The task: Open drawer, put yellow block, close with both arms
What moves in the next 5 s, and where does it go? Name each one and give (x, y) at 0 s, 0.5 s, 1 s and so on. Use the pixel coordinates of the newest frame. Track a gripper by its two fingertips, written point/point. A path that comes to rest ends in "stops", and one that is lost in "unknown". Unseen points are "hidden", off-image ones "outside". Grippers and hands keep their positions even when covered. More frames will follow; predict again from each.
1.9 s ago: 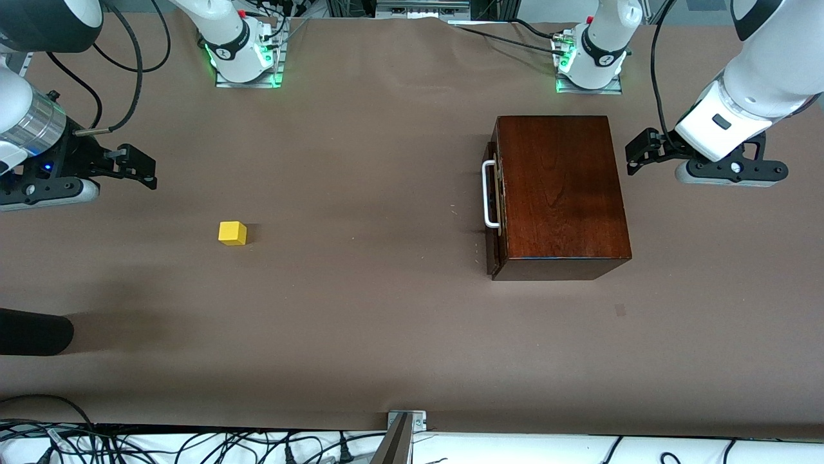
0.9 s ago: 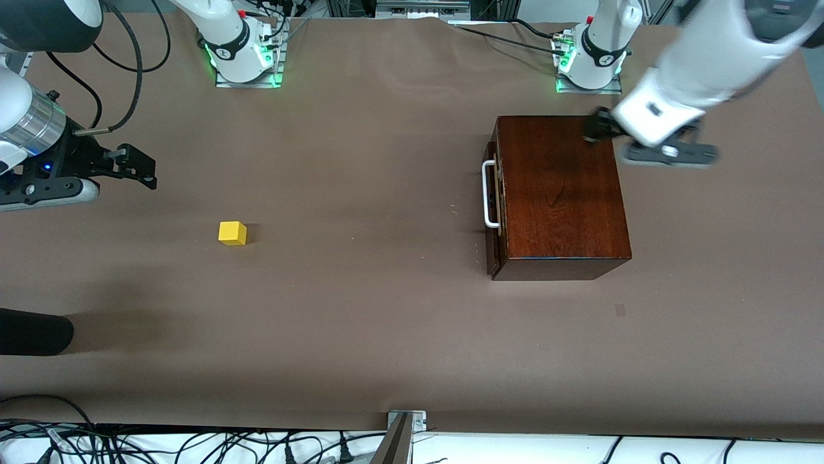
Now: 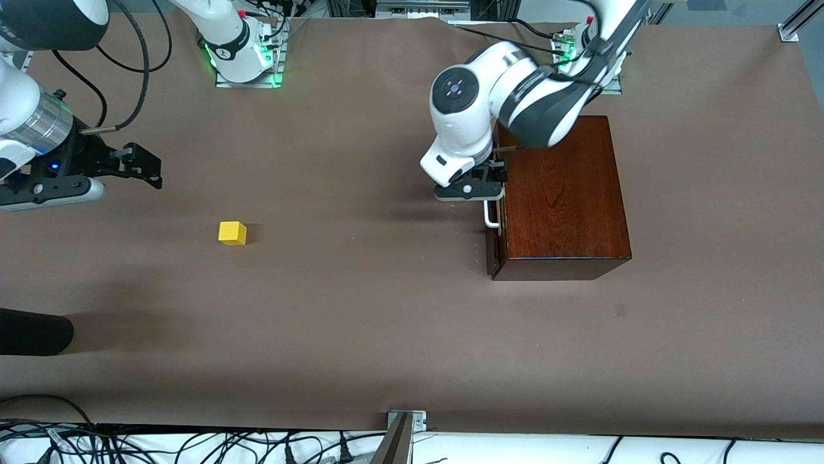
yellow block: (233, 233) (233, 233) (233, 233) (233, 233) (233, 233) (233, 233) (233, 233) (233, 233) (230, 234) (225, 238) (257, 235)
wooden drawer with white handle: (543, 195) (543, 195) (543, 195) (541, 195) (523, 195) (505, 195) (497, 195) stops
robot's left gripper: (455, 182)/(494, 181) (457, 191)/(494, 191) (455, 190)/(490, 191) (453, 193)/(488, 194) (436, 193)/(471, 195) (406, 189)/(440, 193) (407, 188)/(442, 192) (416, 182)/(452, 187) (487, 201)/(533, 200) (581, 202)/(632, 205) (653, 199)/(704, 202)
robot's right gripper: (106, 191)/(158, 185) (112, 195)/(164, 188) (121, 207)/(171, 201) (129, 213)/(177, 204) (138, 214)/(184, 204) (163, 228)/(205, 219) (195, 238)/(231, 232) (211, 239)/(244, 234) (214, 238)/(237, 235) (214, 243)/(234, 239) (241, 240)/(263, 229)

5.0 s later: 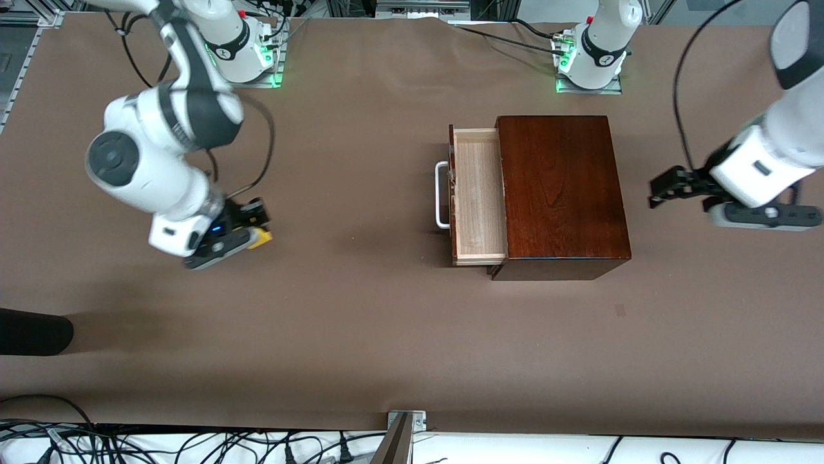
yellow block: (257, 235) (377, 188) (452, 149) (468, 157) (469, 171) (471, 180) stops
robot's left gripper: (653, 199)/(704, 202) (676, 190)/(726, 195) (670, 190)/(720, 195) (666, 189)/(715, 195) (665, 189)/(715, 195) (657, 186)/(708, 193) (657, 186)/(708, 192) (658, 185)/(708, 192) (650, 164)/(700, 173) (580, 143)/(620, 172) (438, 121)/(462, 158)
robot's right gripper: (241, 240)/(263, 229) (367, 195)/(383, 177) (452, 159)/(460, 140) (469, 166)/(473, 147) (473, 180)/(474, 163) (474, 190)/(473, 173) (473, 198)/(471, 171) (474, 186)/(478, 153) (327, 248)/(359, 208) (165, 237)/(213, 206) (96, 196)/(148, 175)

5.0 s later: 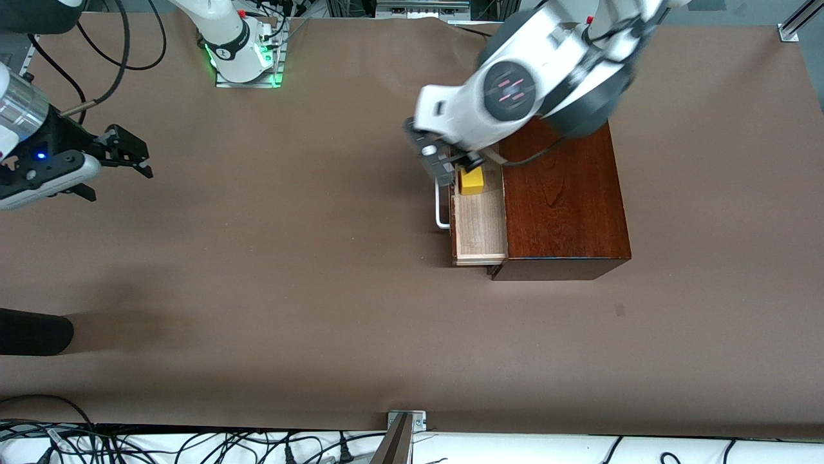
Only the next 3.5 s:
wooden drawer with white handle: (496, 195) (496, 195) (496, 195) (521, 195) (543, 195) stops
robot's left gripper: (438, 121)/(462, 158) (398, 153)/(404, 191) (428, 161)/(428, 196) (462, 164)/(464, 200) (481, 169)/(483, 205) (500, 168)/(509, 209) (609, 193)/(642, 234) (649, 174)/(702, 185)

